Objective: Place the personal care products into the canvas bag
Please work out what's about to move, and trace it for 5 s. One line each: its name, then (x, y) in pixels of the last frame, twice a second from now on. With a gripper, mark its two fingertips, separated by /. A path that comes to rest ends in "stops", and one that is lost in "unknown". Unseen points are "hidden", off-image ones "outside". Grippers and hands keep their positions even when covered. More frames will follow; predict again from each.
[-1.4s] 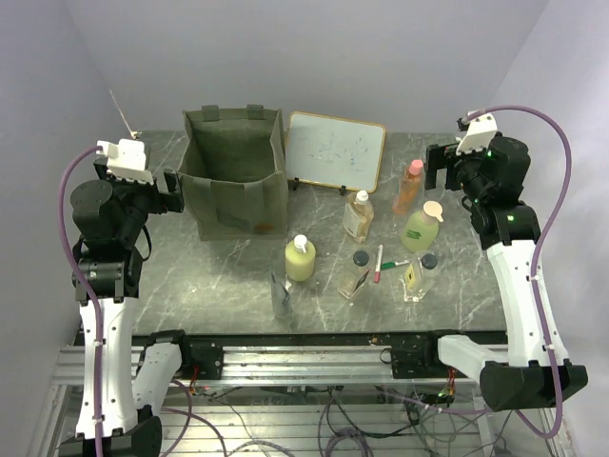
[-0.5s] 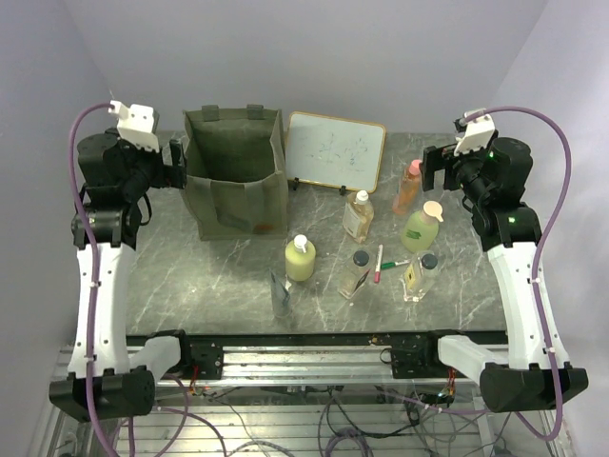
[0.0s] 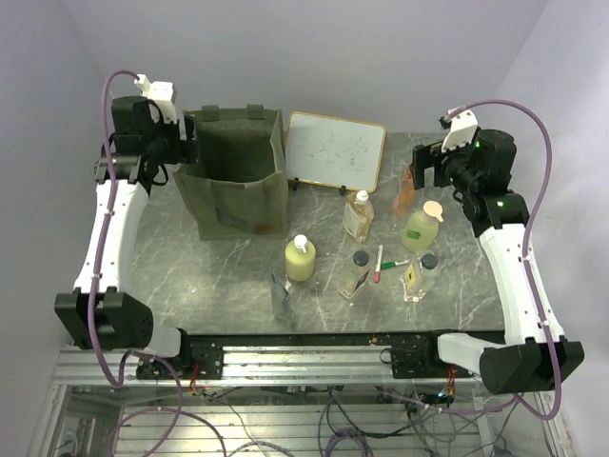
olive canvas bag: (236, 173) (233, 186) (230, 198) (227, 211) stops
robot's left gripper: (166, 144)/(199, 147) (188, 156)/(195, 157) (191, 173)/(191, 173) (187, 204)/(190, 205) (179, 172)/(210, 189) (285, 159)/(299, 192) (319, 209)/(316, 241) (308, 231)/(300, 260) (304, 238)/(297, 259) (303, 238)/(299, 254) (307, 239)/(303, 253)
robot's right gripper: (410, 165)/(447, 153) (405, 164)/(440, 150) (386, 169)/(418, 153) (375, 176)/(406, 158) (376, 185)/(407, 167) (382, 185)/(413, 168) (400, 191)/(434, 179) (401, 195)/(434, 185) stops

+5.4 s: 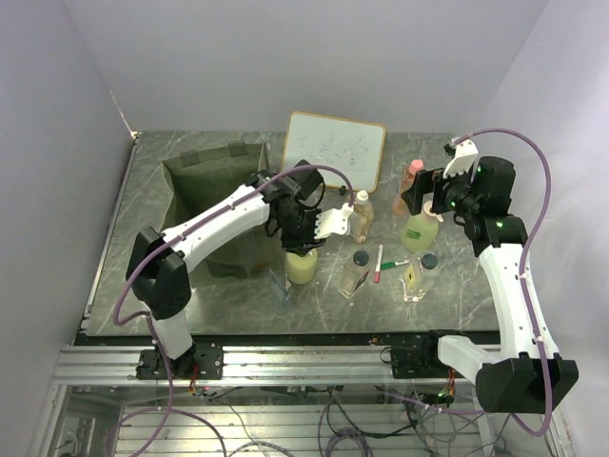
yellow-green pump bottle: (301, 262) (301, 263) (301, 264) (301, 264) (301, 264) (301, 264) (301, 262) (304, 252) (307, 243) (303, 227) (296, 207)
robot's left gripper: (307, 246)/(305, 256) (307, 239)/(308, 258) (308, 238)/(303, 260) (309, 243)/(304, 260) (308, 246)/(304, 259) (308, 246)/(304, 260) (307, 249)/(304, 260) (310, 242)/(307, 253) (313, 227)/(311, 239) (309, 212)/(308, 225) (302, 188)/(303, 202)
robot's right gripper: (403, 194)/(436, 186) (402, 194)/(433, 187) (400, 195)/(431, 188) (401, 195)/(432, 187) (401, 196)/(432, 189) (401, 196)/(433, 189) (401, 197)/(433, 189) (402, 196)/(433, 188) (401, 192)/(432, 183) (396, 189)/(425, 179) (390, 188)/(418, 176)

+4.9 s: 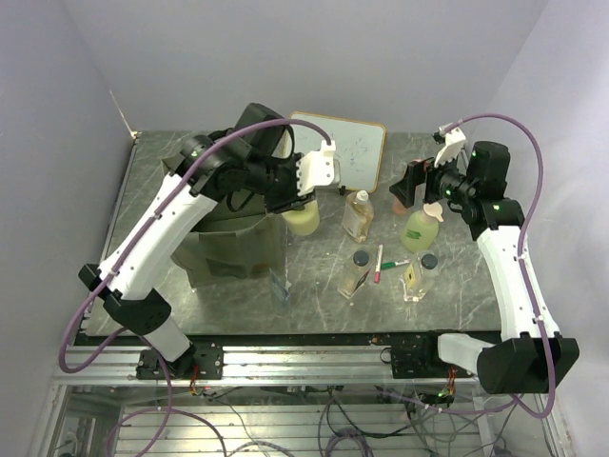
yellow-green pump bottle: (300, 212) (264, 167) (238, 175) (227, 192) (234, 202) (242, 212) (247, 216) stops
robot's left gripper: (304, 194)/(304, 208) (274, 145)/(279, 159) (229, 128)/(237, 141) (234, 166)/(242, 176) (236, 187)/(243, 195) (243, 187)/(251, 195) (248, 194)/(255, 201) (252, 201)/(259, 208) (253, 200)/(260, 207) (253, 199)/(261, 208) (246, 182)/(264, 202)
robot's right gripper: (391, 187)/(419, 175) (388, 188)/(417, 176) (384, 185)/(412, 173) (347, 186)/(371, 166) (336, 190)/(358, 169) (340, 193)/(364, 171) (346, 193)/(371, 172) (354, 192)/(379, 173) (358, 191)/(384, 172) (360, 192)/(386, 174) (362, 196)/(389, 177)

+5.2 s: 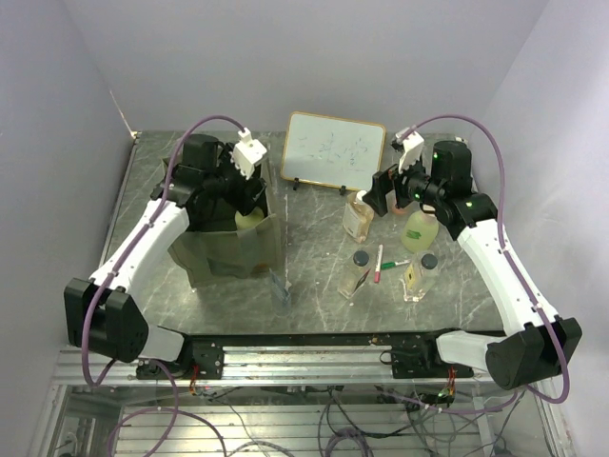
clear square bottle with dark label: (355, 275) (355, 275) (355, 275) (355, 275) (355, 275) (355, 275) (355, 275) (355, 275) (355, 275) (355, 275) (350, 260)
robot's left gripper: (243, 176)/(262, 199) (221, 154)/(244, 183) (248, 137)/(267, 172) (308, 162)/(316, 199) (342, 187)/(338, 224) (365, 230)/(350, 262) (370, 246)/(352, 274) (371, 257)/(352, 282) (371, 261)/(351, 285) (370, 263)/(354, 285) (365, 257)/(350, 281)
robot's right gripper: (364, 197)/(390, 178) (366, 198)/(392, 178) (370, 188)/(399, 171) (385, 164)/(417, 151) (397, 163)/(432, 150) (409, 172)/(445, 162) (414, 181)/(451, 171) (415, 186)/(452, 177) stops

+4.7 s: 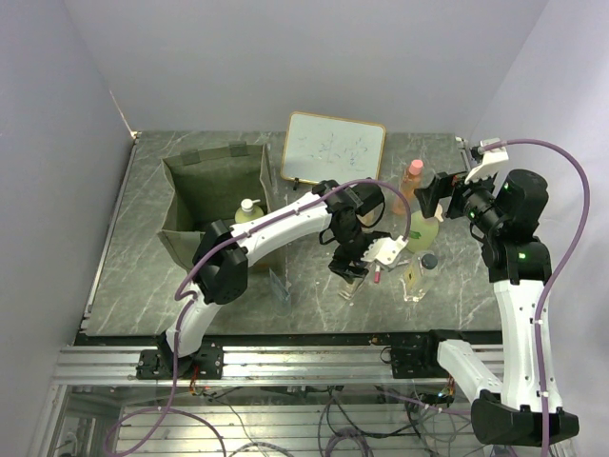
clear square bottle with dark label: (355, 275) (347, 253) (339, 230) (295, 204) (251, 178) (218, 172) (215, 193) (218, 201) (221, 208) (222, 213) (223, 217)
robot's left gripper: (370, 263)/(354, 285) (363, 250)/(349, 276) (353, 209)/(343, 241) (309, 149)/(311, 186) (228, 108)/(247, 143) (201, 144)/(227, 165) (198, 174)/(228, 184) (204, 179)/(235, 184) (203, 190)/(234, 189) (207, 199)/(236, 197) (208, 199)/(237, 197)
robot's right gripper: (416, 189)/(453, 180) (414, 190)/(450, 182) (413, 184)/(447, 175) (406, 174)/(438, 164) (389, 170)/(419, 159) (373, 166)/(402, 152) (375, 172)/(404, 158) (378, 172)/(408, 158) (383, 176)/(413, 161) stops

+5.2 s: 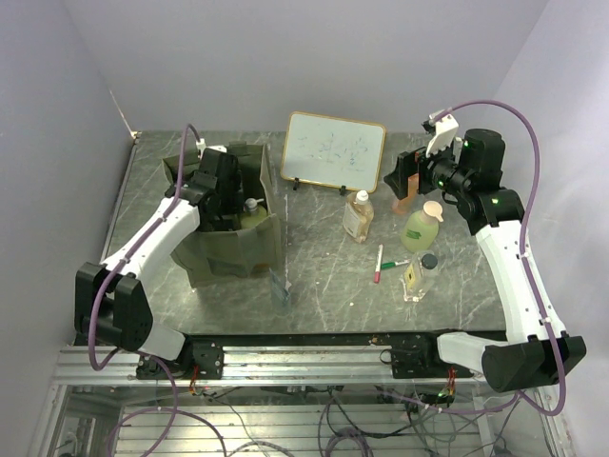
robot's left gripper: (209, 208)/(237, 206) (209, 214)/(237, 211) (210, 212)/(237, 210) (209, 213)/(236, 210) (208, 211)/(236, 209) (205, 200)/(237, 197) (198, 172)/(233, 175) (197, 131)/(233, 146) (218, 113)/(250, 137) (222, 114)/(252, 139) (225, 115)/(255, 139)
robot's right gripper: (385, 177)/(417, 163) (387, 178)/(418, 163) (387, 180)/(418, 166) (387, 180)/(418, 166) (387, 180)/(418, 166) (387, 180)/(418, 166) (387, 181)/(418, 167) (398, 192)/(431, 175) (412, 257)/(429, 226) (422, 284)/(430, 249) (423, 283)/(425, 249)

